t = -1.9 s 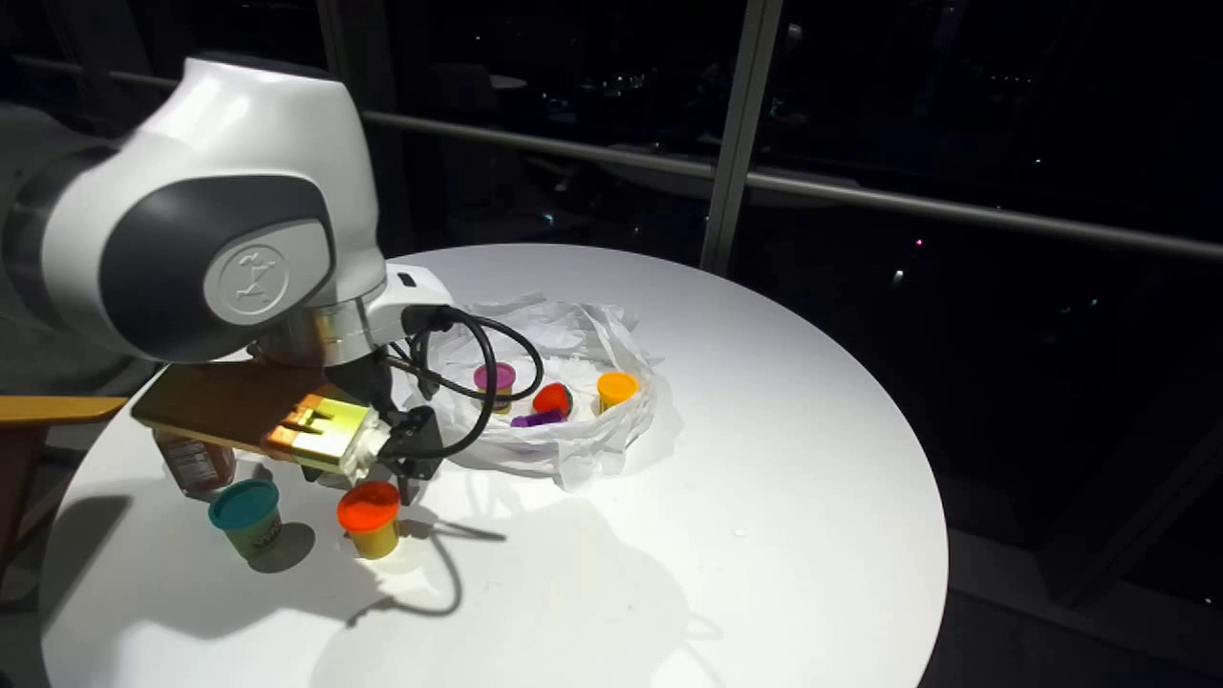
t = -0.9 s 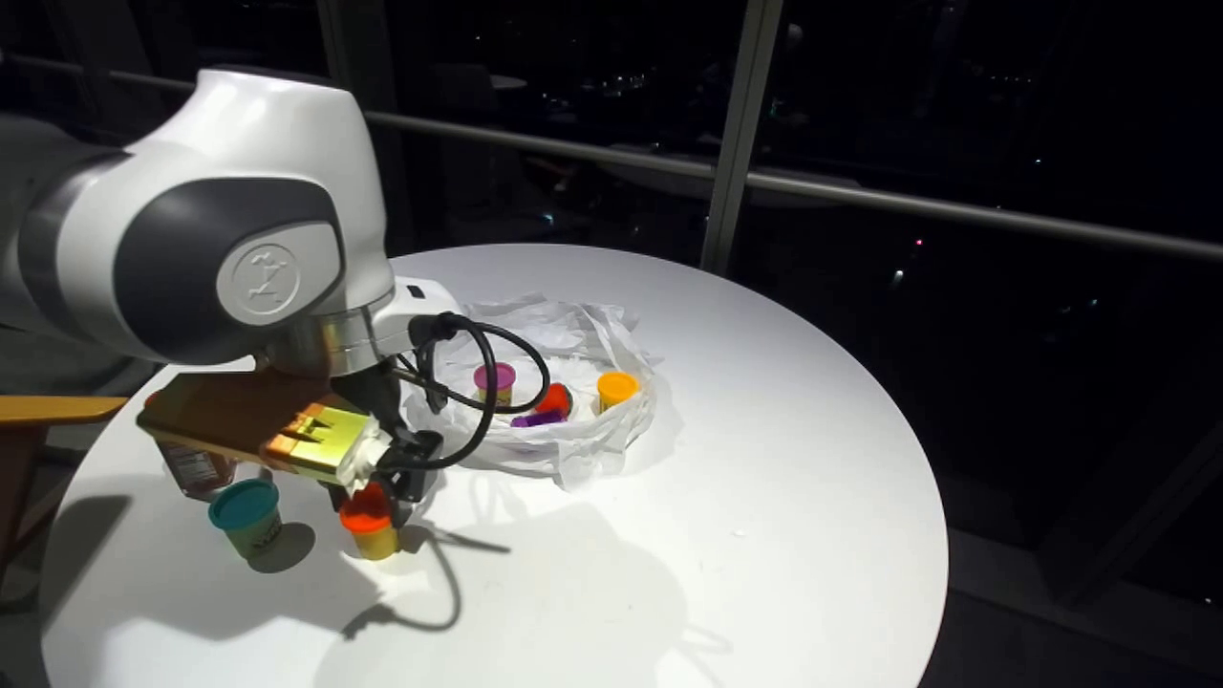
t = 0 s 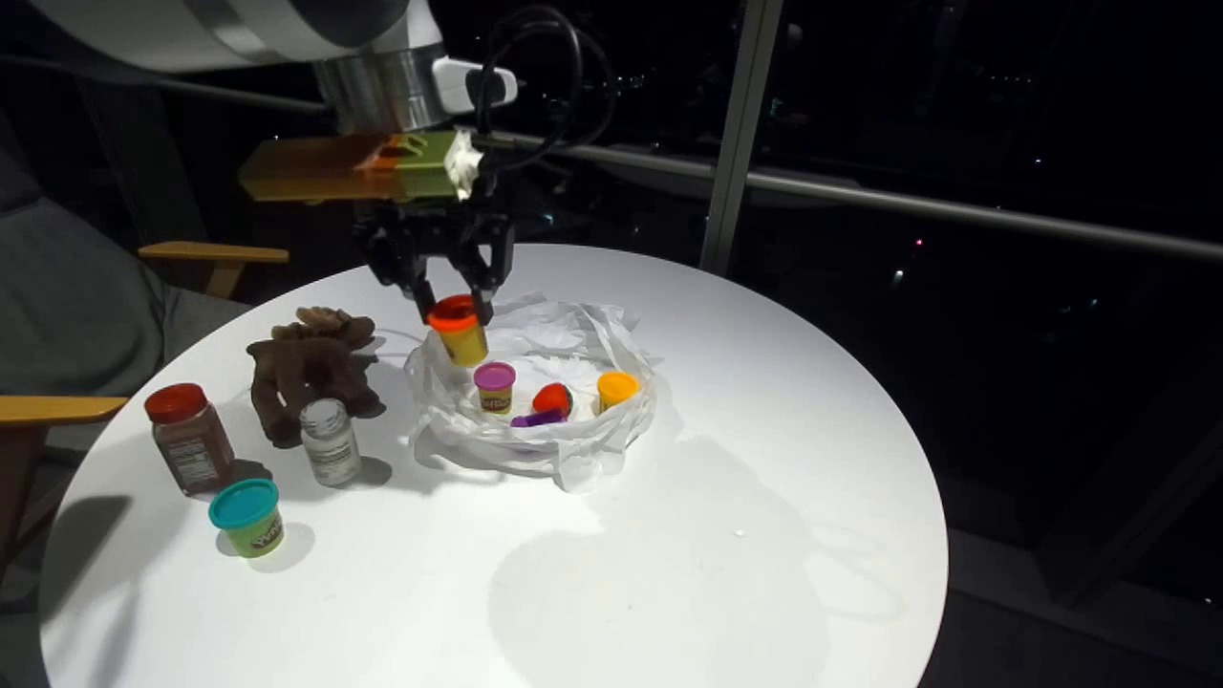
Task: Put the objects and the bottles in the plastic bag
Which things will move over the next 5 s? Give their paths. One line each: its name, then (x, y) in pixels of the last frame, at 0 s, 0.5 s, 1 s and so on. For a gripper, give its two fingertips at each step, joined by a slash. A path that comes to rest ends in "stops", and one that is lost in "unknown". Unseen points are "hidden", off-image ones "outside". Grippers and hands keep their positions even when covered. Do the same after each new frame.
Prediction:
yellow dough tub with red-orange lid: (459, 331) (520, 307) (549, 328) (577, 352) stops
gripper: (486, 318)/(437, 319) (542, 292)/(500, 296) (579, 333)/(542, 337) (596, 346)/(562, 350) (606, 336)/(550, 342) (574, 315)/(508, 319) (502, 339)/(430, 331) (417, 395)/(335, 382) (381, 390)/(298, 376) (369, 406)/(284, 391) (369, 419)/(285, 405)

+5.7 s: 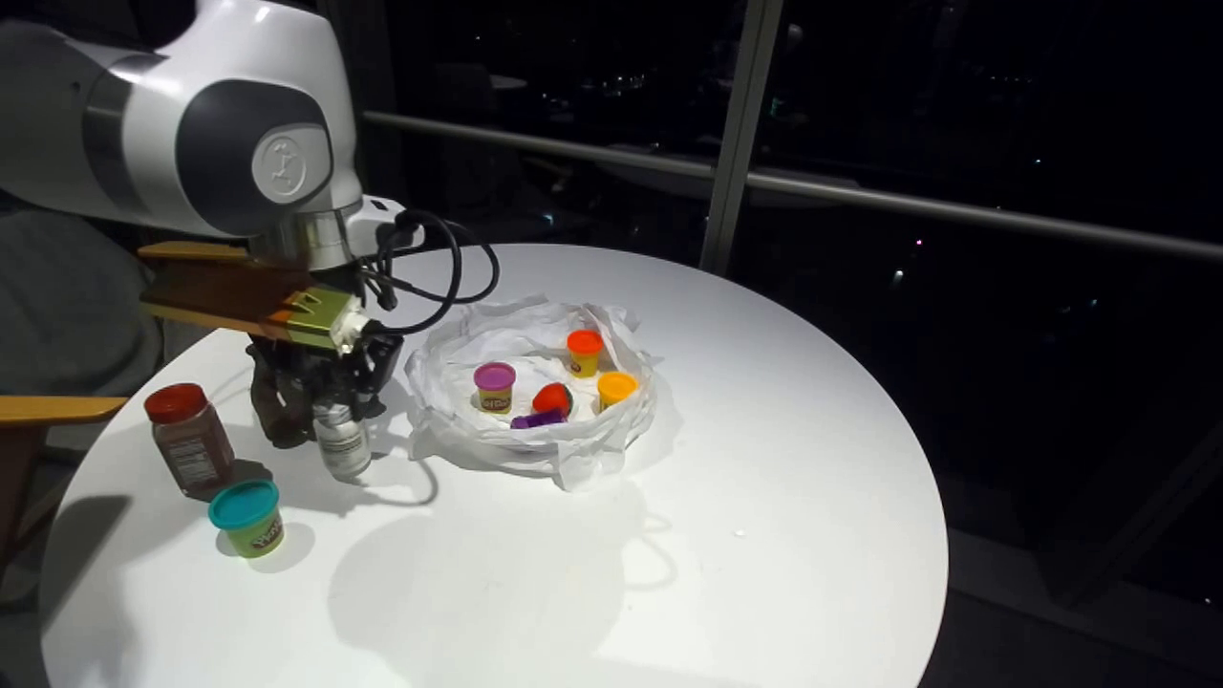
small white bottle: (340, 436) (400, 313) (478, 263) (514, 303) (524, 332) (535, 340) stops
gripper: (359, 413)/(320, 406) (407, 280)/(369, 277) (502, 224)/(467, 224) (535, 295)/(504, 291) (543, 325)/(514, 322) (551, 320)/(512, 317) (516, 279)/(454, 275) (407, 281)/(332, 271) (278, 365)/(178, 355) (249, 387)/(139, 389) (227, 388)/(109, 397)

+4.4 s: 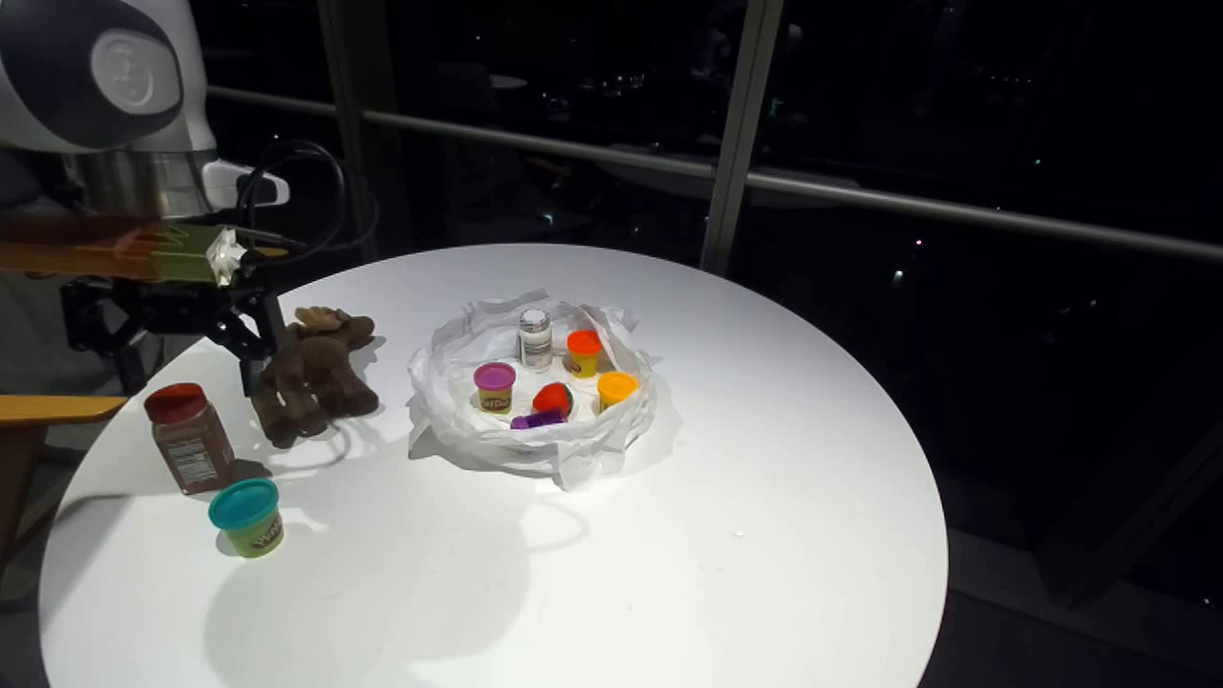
spice bottle with red cap: (191, 440) (191, 440) (191, 440) (197, 430) (217, 404) (334, 296) (482, 265) (547, 323) (565, 341) (578, 348) (592, 347)
gripper: (252, 389)/(143, 389) (231, 388)/(114, 396) (227, 382)/(109, 395) (221, 406)/(142, 415) (228, 383)/(170, 390) (352, 248)/(303, 254) (502, 236)/(460, 244) (562, 301)/(526, 307) (578, 319)/(543, 324) (598, 329)/(565, 333) (639, 345)/(604, 345)

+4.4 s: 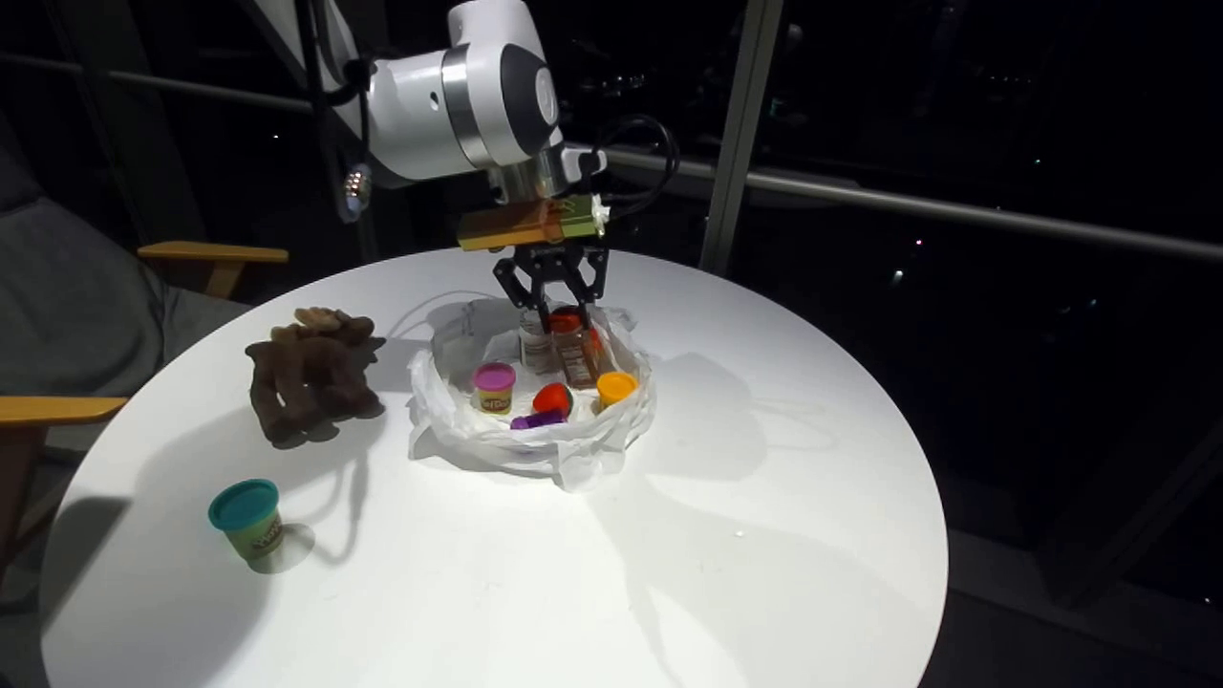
spice bottle with red cap: (575, 348) (589, 347) (604, 346) (615, 346) stops
gripper: (587, 326)/(553, 330) (638, 344)/(603, 346) (624, 339)/(590, 336) (633, 333)/(579, 329) (604, 265)/(534, 262) (538, 294)/(462, 284) (419, 413)/(338, 397) (324, 446)/(233, 428) (294, 460)/(195, 448) (274, 500)/(171, 491) (306, 505)/(211, 496)

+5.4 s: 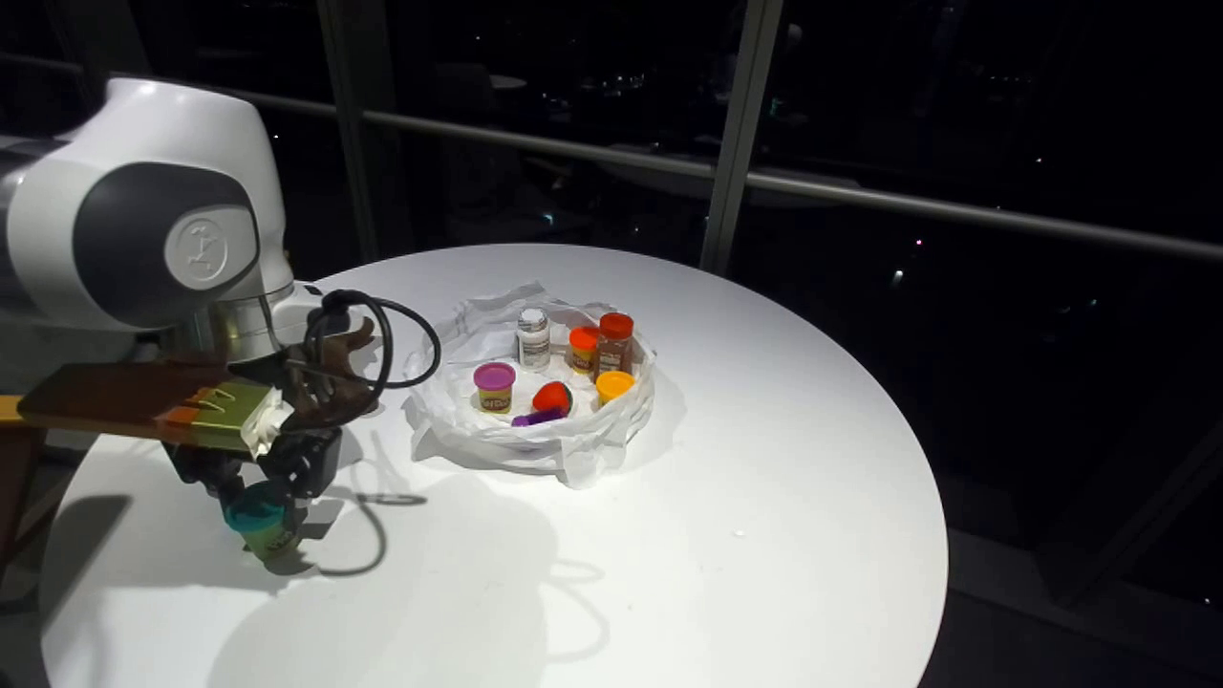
dough tub with teal lid: (262, 520) (308, 455) (413, 317) (461, 334) (508, 350) (546, 363) stops
gripper: (297, 520)/(241, 514) (328, 461)/(280, 457) (454, 304)/(411, 305) (543, 303)/(506, 304) (561, 348)/(527, 348) (570, 367)/(536, 367) (579, 313)/(517, 316) (516, 244)/(447, 250) (381, 271)/(301, 275) (338, 345)/(256, 356) (343, 368)/(285, 378)

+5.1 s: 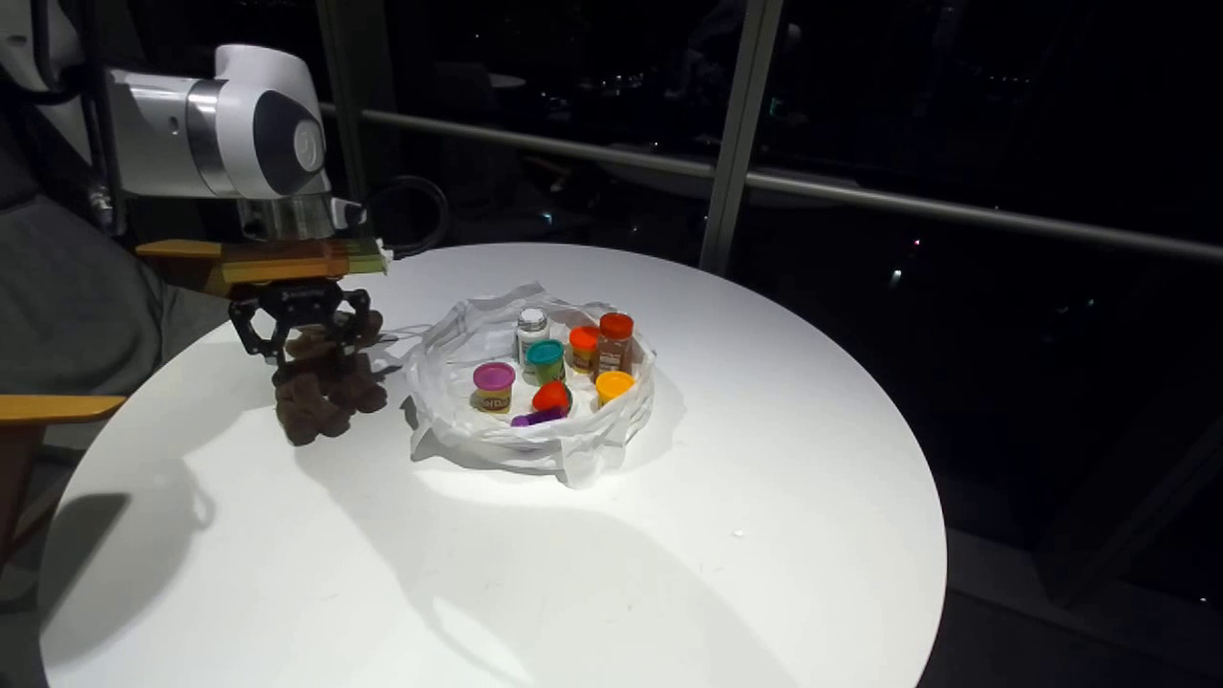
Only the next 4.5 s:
brown plush moose: (327, 375) (347, 363) (387, 310) (447, 239) (487, 300) (519, 349) (523, 354) stops
gripper: (343, 370)/(290, 379) (340, 382)/(329, 383) (368, 303)/(359, 304) (444, 226)/(436, 228) (499, 299)/(491, 300) (510, 350)/(503, 352) (517, 361)/(506, 364) (537, 317)/(485, 337) (528, 220)/(438, 233) (443, 184)/(324, 169)

